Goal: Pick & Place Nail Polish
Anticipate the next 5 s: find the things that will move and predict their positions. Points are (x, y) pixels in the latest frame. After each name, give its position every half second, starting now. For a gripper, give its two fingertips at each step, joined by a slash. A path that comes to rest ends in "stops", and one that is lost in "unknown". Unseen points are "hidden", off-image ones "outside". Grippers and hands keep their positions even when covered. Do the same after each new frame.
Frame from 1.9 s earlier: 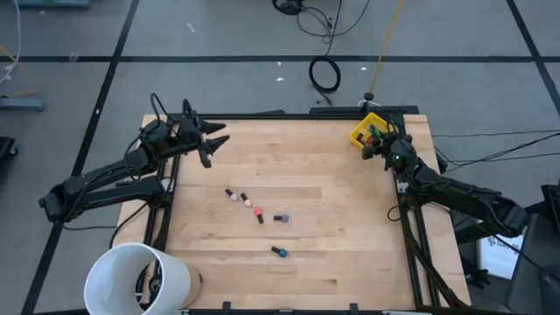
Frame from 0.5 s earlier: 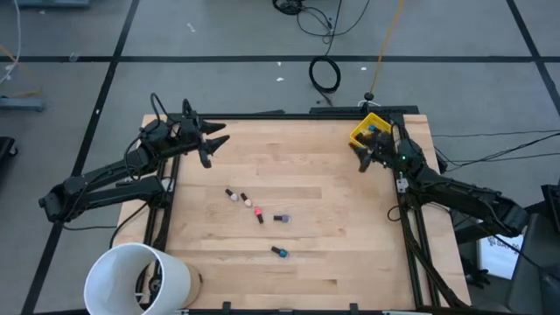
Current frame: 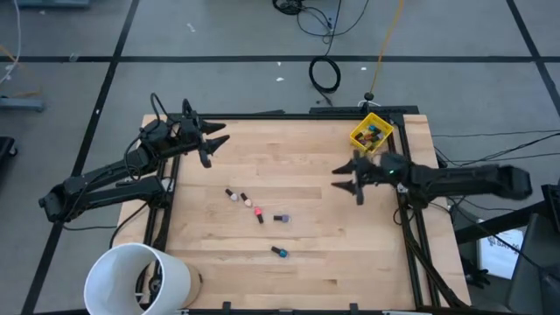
robot's left gripper: (227, 125)/(230, 136) (227, 125)/(230, 136) (227, 125)/(230, 136) (227, 125)/(230, 135) (227, 125)/(230, 135) (227, 125)/(230, 135) (228, 127)/(229, 134) (229, 123)/(230, 130) (271, 184)/(269, 196) (284, 214)/(281, 225) (281, 223)/(277, 234)
robot's right gripper: (331, 183)/(331, 173) (300, 200)/(300, 189) (289, 226)/(286, 215) (287, 222)/(284, 210) (287, 223)/(285, 212) (315, 208)/(313, 200) (336, 199)/(335, 194) (344, 197)/(343, 192) stops

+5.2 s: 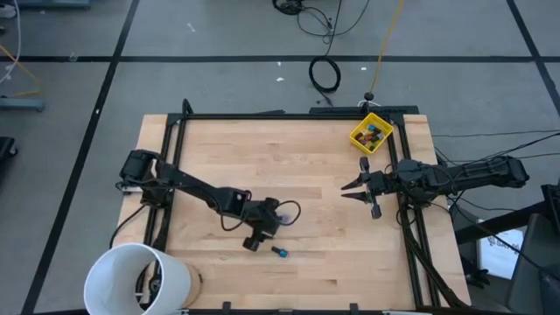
teal nail polish bottle: (279, 252) (279, 252) (281, 251) (289, 247) (293, 245) (295, 244) (295, 244) (293, 244) (290, 245) (287, 246) (285, 247)
robot's left gripper: (278, 229)/(273, 239) (274, 244)/(268, 254) (278, 248)/(271, 258) (285, 232)/(284, 243) (292, 238)/(290, 249) (301, 235)/(296, 246) (304, 225)/(302, 236) (299, 226)/(297, 237) (295, 226)/(294, 237) (283, 228)/(280, 239) (287, 233)/(282, 243)

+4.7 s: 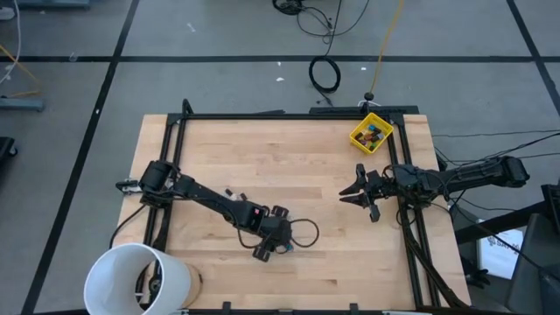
teal nail polish bottle: (285, 247) (285, 247) (285, 247) (290, 243) (298, 224) (307, 202) (287, 183) (256, 172) (258, 180) (266, 188) (274, 195)
robot's left gripper: (284, 233)/(280, 244) (288, 235)/(284, 246) (286, 237)/(282, 246) (285, 240)/(285, 242) (298, 221)/(297, 223) (320, 201)/(320, 203) (277, 179)/(277, 181) (257, 168)/(257, 170) (258, 183)/(258, 184) (265, 195)/(265, 196) (275, 208)/(274, 209)
robot's right gripper: (340, 199)/(339, 195) (340, 199)/(339, 195) (340, 199)/(339, 195) (340, 199)/(339, 195) (340, 199)/(339, 195) (340, 199)/(339, 195) (338, 200)/(337, 196) (330, 192)/(330, 188) (323, 172)/(324, 167) (300, 182)/(300, 173) (286, 205)/(283, 191)

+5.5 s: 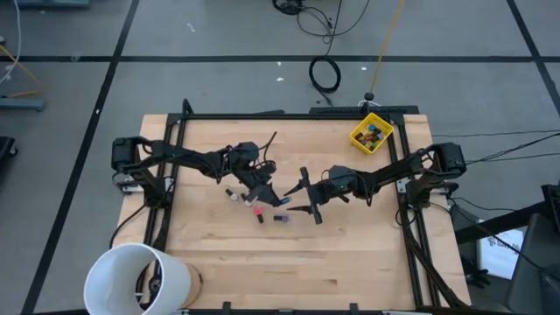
teal nail polish bottle: (283, 202) (283, 203) (284, 202) (293, 193) (307, 181) (317, 175) (326, 173) (330, 180) (336, 209) (353, 229) (366, 232)
robot's left gripper: (280, 205)/(279, 206) (280, 204)/(280, 205) (282, 203)/(281, 205) (276, 180)/(274, 188) (263, 158)/(263, 166) (243, 158)/(246, 166) (227, 157)/(230, 165) stops
robot's right gripper: (287, 209)/(283, 197) (286, 206)/(284, 198) (285, 204)/(284, 201) (293, 196)/(292, 192) (313, 179)/(313, 176) (322, 175)/(322, 172) (331, 171)/(330, 168) (333, 176)/(332, 173) (334, 207)/(333, 203) (366, 236)/(363, 233) (374, 222)/(372, 218)

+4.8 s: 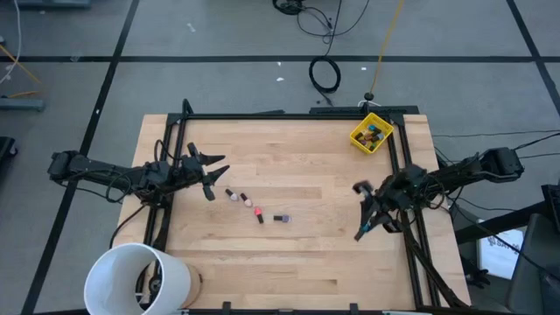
teal nail polish bottle: (362, 232) (372, 233) (381, 234) (390, 235) (353, 177) (357, 141) (373, 130) stops
robot's left gripper: (227, 157)/(230, 166) (227, 157)/(230, 166) (227, 157)/(230, 166) (227, 157)/(230, 166) (227, 157)/(230, 166) (227, 157)/(230, 166) (227, 157)/(230, 166) (227, 157)/(230, 166) (226, 156)/(230, 164) (229, 159)/(232, 167) (235, 188)/(235, 196)
robot's right gripper: (365, 231)/(362, 227) (387, 226)/(385, 222) (410, 232)/(408, 228) (394, 233)/(391, 229) (334, 177)/(335, 173) (357, 143)/(360, 141) (377, 131)/(381, 130) (369, 131)/(380, 128) (340, 153)/(342, 145) stops

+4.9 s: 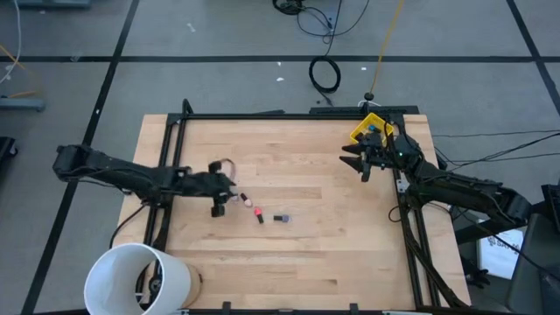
pale lavender nail polish bottle: (231, 195) (232, 196) (233, 197) (240, 196) (246, 195) hidden hidden hidden hidden (263, 171) (293, 170)
robot's left gripper: (237, 185)/(238, 194) (227, 186)/(227, 194) (231, 190)/(230, 198) (239, 191)/(241, 198) (252, 186)/(255, 192) (251, 190)/(254, 196) (252, 192)/(254, 196) (252, 193)/(252, 194) (269, 177)/(269, 179) (273, 170)/(273, 172) (309, 171)/(309, 173)
robot's right gripper: (340, 156)/(341, 148) (339, 157)/(341, 148) (339, 157)/(341, 149) (339, 157)/(341, 149) (339, 157)/(341, 149) (339, 157)/(341, 149) (339, 157)/(341, 149) (339, 157)/(341, 149) (339, 158)/(340, 150) (331, 164)/(331, 154) (315, 179)/(315, 167)

